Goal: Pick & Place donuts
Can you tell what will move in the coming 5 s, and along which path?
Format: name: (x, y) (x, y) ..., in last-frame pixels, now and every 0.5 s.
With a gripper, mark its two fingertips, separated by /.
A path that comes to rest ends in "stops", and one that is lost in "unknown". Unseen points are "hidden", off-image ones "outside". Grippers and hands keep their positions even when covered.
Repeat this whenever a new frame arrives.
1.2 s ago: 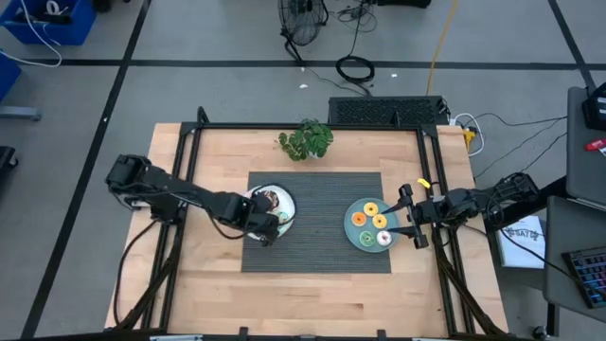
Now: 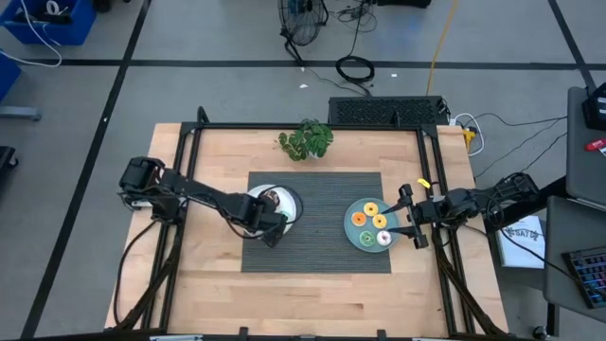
robot's left gripper: (255, 218)/(270, 231) (266, 215)/(281, 232) (270, 193)/(280, 219) (256, 185)/(259, 208) (241, 176)/(244, 198) (239, 175)/(244, 195) stops

